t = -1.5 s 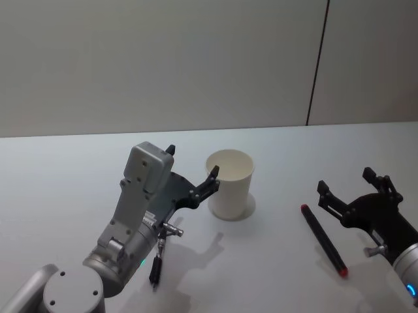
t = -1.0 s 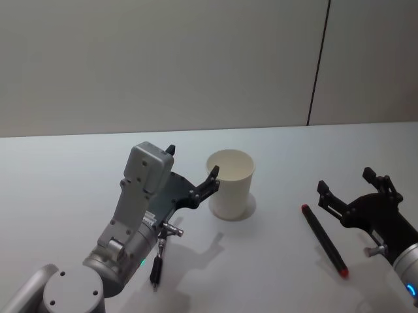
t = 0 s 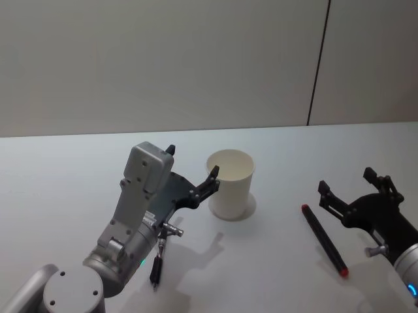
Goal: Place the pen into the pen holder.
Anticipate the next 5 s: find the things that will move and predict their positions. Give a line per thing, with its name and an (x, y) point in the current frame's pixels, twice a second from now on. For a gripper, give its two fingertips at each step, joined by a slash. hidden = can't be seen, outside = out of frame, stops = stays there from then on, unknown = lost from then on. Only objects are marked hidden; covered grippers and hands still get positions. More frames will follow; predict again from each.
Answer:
black marker with red ends: (324, 240) (324, 240) (324, 240) (324, 240) (324, 240) (324, 240) (324, 240) (324, 239) (323, 239) (322, 222) (325, 198)
right gripper: (322, 182)/(367, 169) (319, 186)/(363, 176) (316, 190)/(360, 184) (312, 195)/(354, 191) (302, 202)/(342, 199) (293, 208)/(329, 203) (289, 213)/(319, 207) (298, 214)/(312, 210) (300, 215)/(311, 210) (301, 194)/(312, 191) (305, 168)/(316, 164)

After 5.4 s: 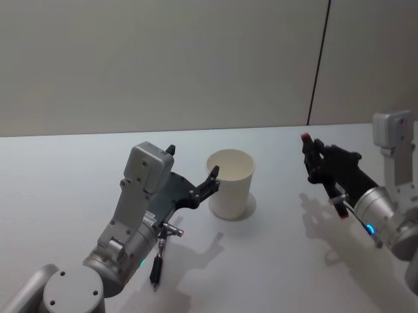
black marker with red ends: (325, 176) (306, 151) (288, 131) (271, 119) (260, 116) (252, 116) (248, 121) (243, 125) (239, 128) (250, 166) (250, 165)
right gripper: (306, 145)/(317, 140) (287, 123)/(299, 115) (270, 105)/(282, 95) (253, 94)/(264, 83) (244, 92)/(254, 81) (237, 93)/(246, 81) (231, 98)/(241, 86) (225, 103)/(235, 91) (221, 106)/(230, 94) (217, 106)/(228, 93) (216, 108)/(234, 87)

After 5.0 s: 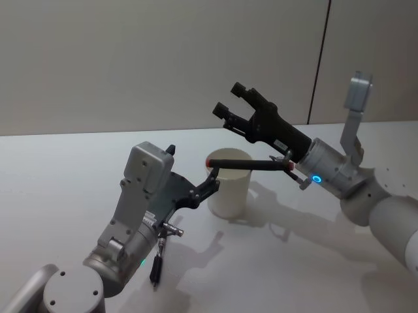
black marker with red ends: (250, 165) (250, 164) (250, 164) (234, 178) (231, 181) stops
left gripper: (172, 146)/(217, 167) (172, 146)/(217, 167) (172, 146)/(217, 167) (172, 146)/(217, 167) (172, 146)/(217, 167) (172, 146)/(217, 167) (172, 146)/(217, 167) (171, 147)/(216, 168) (170, 148)/(215, 168) (164, 152)/(208, 172) (149, 162)/(192, 179)
right gripper: (216, 108)/(234, 87) (219, 106)/(238, 82) (230, 97)/(254, 72) (241, 97)/(272, 70) (250, 103)/(290, 75) (270, 107)/(319, 82) (307, 115)/(362, 99) (325, 125)/(382, 114) (344, 134)/(402, 130) (355, 141)/(414, 140) (357, 141)/(415, 141)

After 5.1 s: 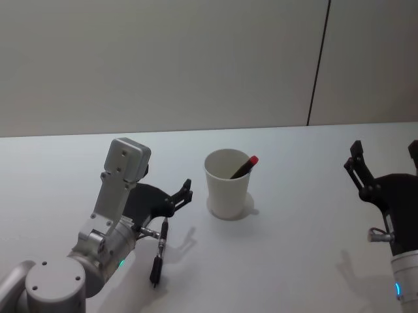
black and silver ballpoint pen: (159, 252) (159, 252) (159, 252) (159, 252) (159, 252) (159, 252) (158, 252) (158, 252) (157, 243) (152, 210) (150, 176)
left gripper: (146, 164)/(189, 180) (137, 188)/(180, 201) (129, 214)/(172, 224) (128, 228)/(171, 238) (129, 241)/(171, 250) (135, 249)/(168, 256) (144, 254)/(162, 257) (148, 256)/(159, 258) (147, 248)/(159, 250) (140, 220)/(152, 221) (138, 189)/(151, 191)

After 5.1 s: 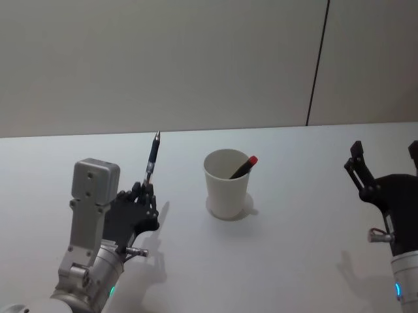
black and silver ballpoint pen: (150, 170) (158, 136) (177, 125) (196, 114) (201, 111) (202, 112) (211, 119) (223, 129) (227, 132) stops
left gripper: (138, 183)/(150, 185) (146, 152)/(159, 155) (163, 141)/(175, 145) (179, 130)/(191, 136) (184, 126)/(195, 132) (185, 126)/(196, 134) (193, 131)/(204, 140) (204, 138)/(214, 149) (208, 140)/(218, 152) stops
right gripper: (358, 142)/(415, 142) (352, 142)/(409, 140) (334, 140)/(388, 135) (316, 138)/(367, 130) (306, 137)/(356, 127) (303, 138)/(353, 127) (300, 139)/(349, 127) (296, 141)/(344, 129) (287, 142)/(332, 130) (272, 140)/(311, 130) (253, 133)/(288, 125)

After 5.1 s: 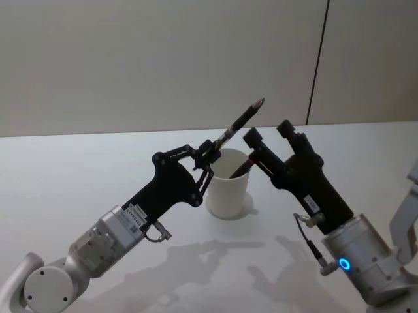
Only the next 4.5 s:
black and silver ballpoint pen: (229, 134) (229, 134) (229, 134) (229, 134) (229, 133) (229, 132) (231, 130) (232, 127) (243, 121) (257, 115)
left gripper: (209, 141)/(219, 153) (209, 141)/(219, 153) (209, 141)/(219, 153) (209, 141)/(219, 153) (209, 141)/(219, 153) (208, 138)/(222, 155) (203, 131)/(230, 162) (197, 125)/(235, 168) stops
right gripper: (250, 132)/(283, 123) (242, 124)/(269, 117) (235, 117)/(256, 112) (231, 113)/(247, 108) (233, 112)/(245, 108) (235, 111)/(245, 107) (236, 109)/(246, 105) (237, 105)/(248, 101) (245, 101)/(257, 96) (255, 95)/(267, 92)

